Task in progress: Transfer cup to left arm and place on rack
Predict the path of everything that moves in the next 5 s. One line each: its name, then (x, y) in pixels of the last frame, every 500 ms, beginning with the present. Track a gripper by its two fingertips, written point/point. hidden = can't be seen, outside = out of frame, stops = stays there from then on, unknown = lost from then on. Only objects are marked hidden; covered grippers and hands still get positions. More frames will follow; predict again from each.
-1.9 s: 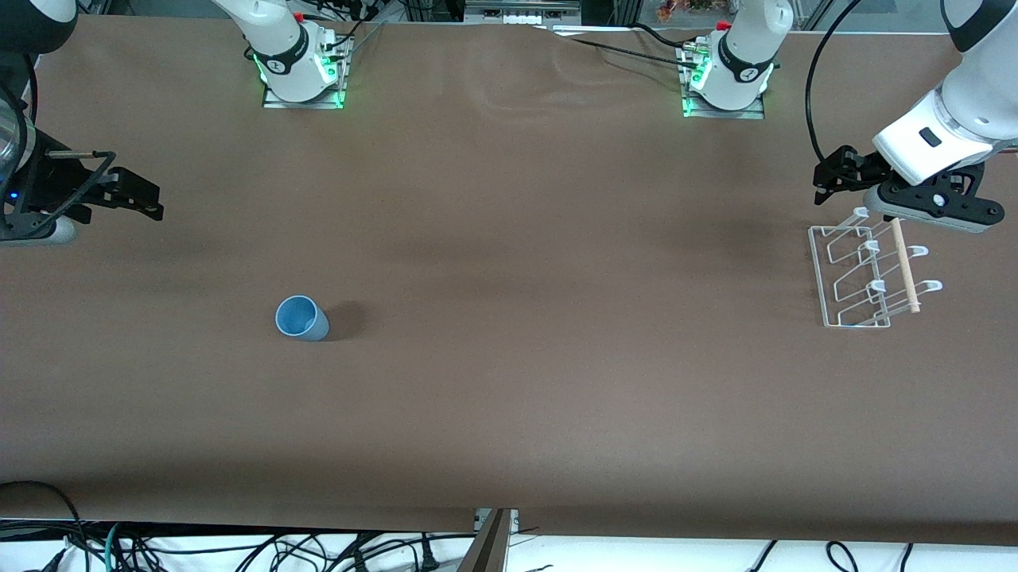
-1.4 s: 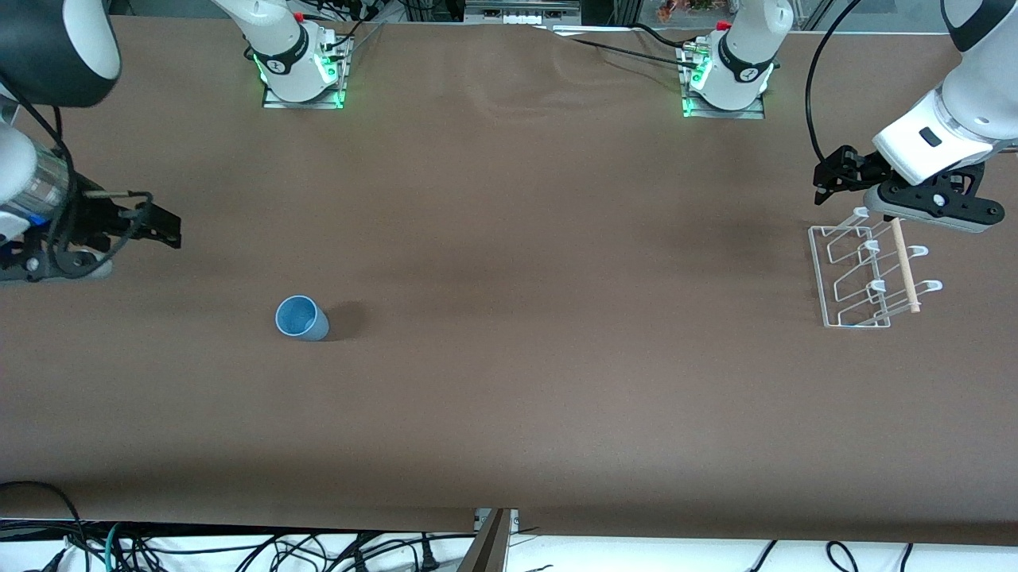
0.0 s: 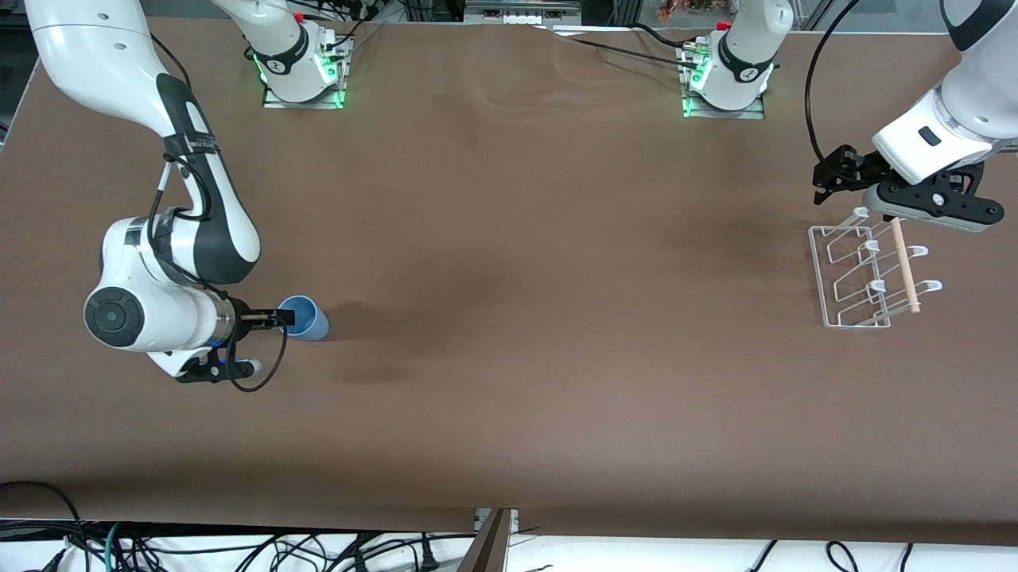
blue cup: (302, 318) (302, 318) (302, 318) (305, 319) (326, 325) (390, 327) (473, 317) (526, 297) (579, 277) (611, 262) (622, 252)
robot's left gripper: (820, 194)/(884, 207) (816, 193)/(880, 207) (816, 193)/(880, 207) (816, 193)/(880, 207) (816, 193)/(880, 207) (816, 193)/(881, 207) (799, 189)/(859, 206) (770, 170)/(813, 213) (719, 171)/(736, 226) (699, 199)/(704, 258) (664, 214)/(670, 272)
robot's right gripper: (242, 323)/(287, 320) (252, 318)/(296, 314) (262, 317)/(296, 314) (283, 316)/(285, 316) (299, 326)/(301, 326) (370, 325)/(371, 325) (454, 315)/(456, 316) (535, 293)/(537, 294) (576, 267)/(578, 268) (596, 247)/(598, 248) (605, 237)/(607, 238)

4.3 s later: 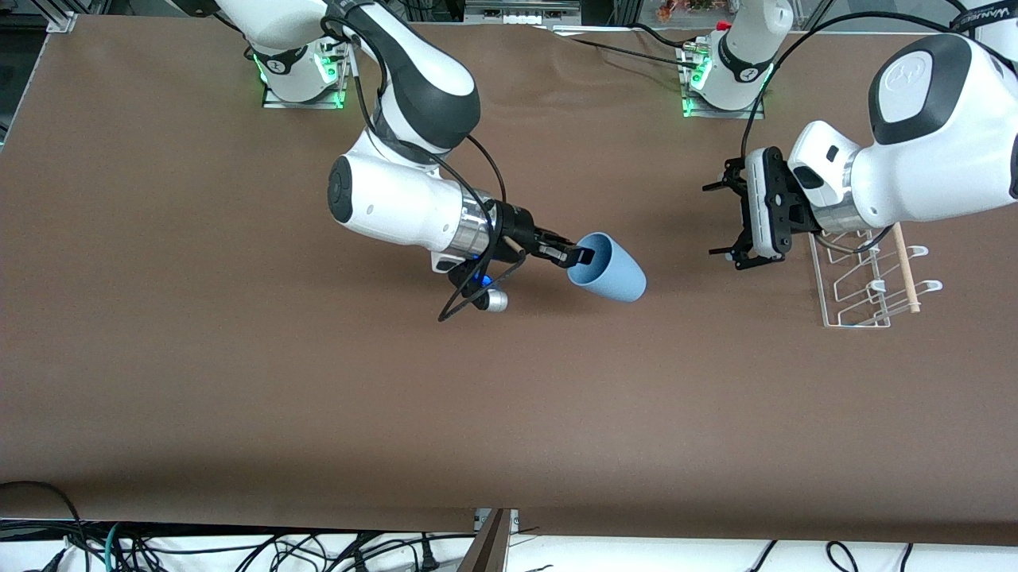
blue cup: (606, 267) (617, 257) (624, 251) (624, 249) (624, 245) (626, 240) (650, 240) (698, 247) (774, 245) (857, 242) (918, 235)
robot's left gripper: (708, 189)/(715, 247) (677, 205)/(683, 265) (662, 217)/(667, 275) (640, 225)/(638, 281) (626, 231)/(624, 276) (626, 231)/(624, 274) (635, 221)/(631, 265) (697, 228)/(693, 270) (809, 232)/(805, 274) (908, 228)/(915, 272) (918, 208)/(930, 247)
robot's right gripper: (588, 256)/(590, 257) (601, 241)/(603, 242) (606, 236)/(607, 238) (606, 236)/(608, 238) (608, 231)/(610, 232) (607, 231)/(610, 233) (570, 234)/(596, 257) (469, 252)/(504, 276) (348, 285)/(392, 292) (218, 293)/(270, 296) (134, 270)/(193, 269)

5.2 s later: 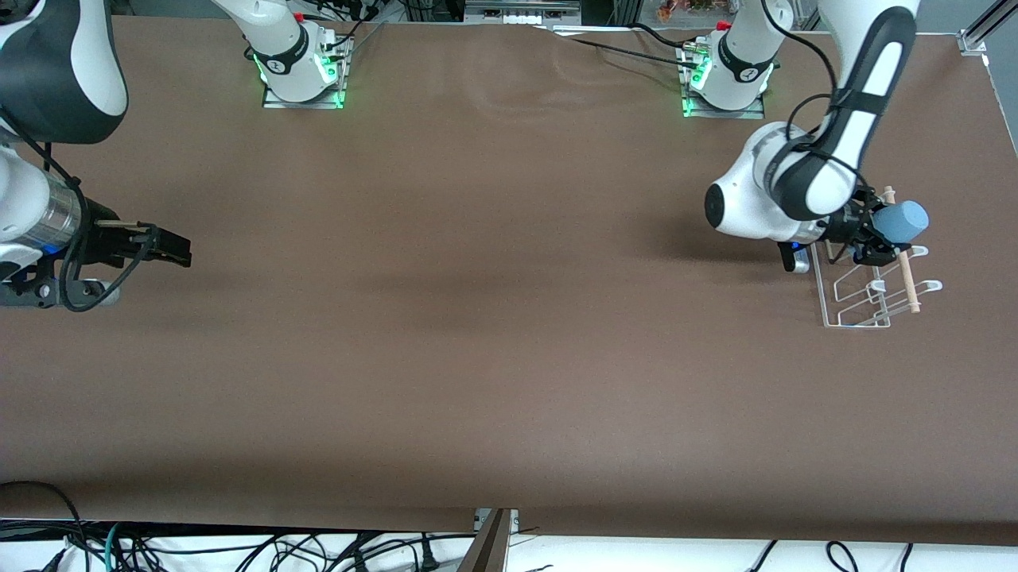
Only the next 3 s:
blue cup: (899, 222) (897, 222) (890, 227) (861, 247) (846, 257) hidden hidden
robot's left gripper: (903, 198)/(915, 233) (908, 199)/(914, 233) (903, 203)/(908, 237) (902, 203)/(906, 236) (900, 202)/(908, 243) (853, 196)/(899, 223) (786, 208)/(843, 216)
robot's right gripper: (124, 261)/(185, 261) (112, 259)/(175, 258) (88, 238)/(155, 238) (100, 229)/(164, 230) stops

